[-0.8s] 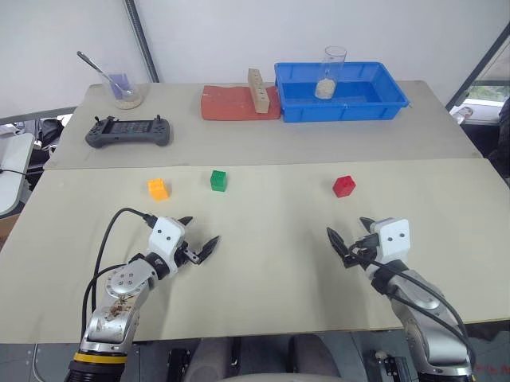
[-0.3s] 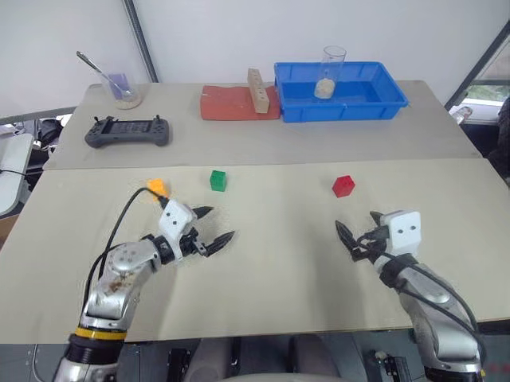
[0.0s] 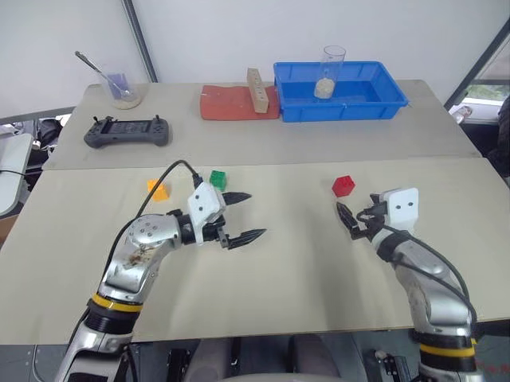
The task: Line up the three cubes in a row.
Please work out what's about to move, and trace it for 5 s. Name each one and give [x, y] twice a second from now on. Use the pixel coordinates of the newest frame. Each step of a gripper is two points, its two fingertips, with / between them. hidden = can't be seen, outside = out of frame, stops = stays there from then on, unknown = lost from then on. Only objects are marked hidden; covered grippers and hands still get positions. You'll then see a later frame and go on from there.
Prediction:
red cube: [343, 186] [341, 185] [332, 190] [307, 221] [298, 241] [302, 242] stops
green cube: [218, 181] hidden [213, 181] [215, 181] [215, 181] [216, 181] [221, 180] [223, 178] [231, 192] [253, 229] [268, 243]
left gripper: [252, 196]/[267, 229] [253, 185]/[270, 217] [248, 181]/[267, 213] [237, 212]/[249, 248] [231, 236]/[239, 276] [221, 220]/[236, 254] [206, 194]/[230, 210] [208, 179]/[230, 183] [224, 189]/[237, 194] [249, 222]/[255, 236] [266, 233]/[268, 254]
right gripper: [370, 194]/[336, 201] [356, 186]/[330, 189] [340, 186]/[319, 191] [308, 213]/[297, 229] [294, 230]/[290, 253] [307, 220]/[304, 248] [307, 187]/[293, 222] [306, 167]/[284, 202] [311, 179]/[290, 215] [312, 213]/[298, 256] [313, 223]/[303, 268]

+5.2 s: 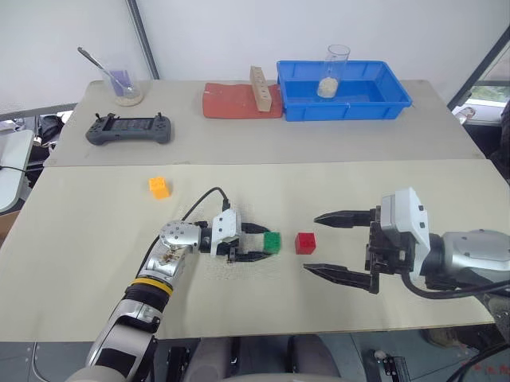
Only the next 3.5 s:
yellow cube: [159, 188] [152, 189] [162, 186] [160, 187] [200, 188] [233, 233] [236, 242] [233, 241]
left gripper: [271, 232]/[273, 255] [224, 216]/[238, 245] [142, 212]/[175, 208] [149, 184]/[175, 182] [192, 185]/[207, 192] [230, 226]/[235, 241] [235, 232]/[238, 255] [234, 228]/[236, 259]
right gripper: [313, 220]/[303, 266] [301, 188]/[288, 232] [260, 139]/[245, 183] [256, 138]/[239, 180] [274, 154]/[258, 197] [294, 204]/[284, 249] [300, 213]/[292, 258] [302, 209]/[292, 254]

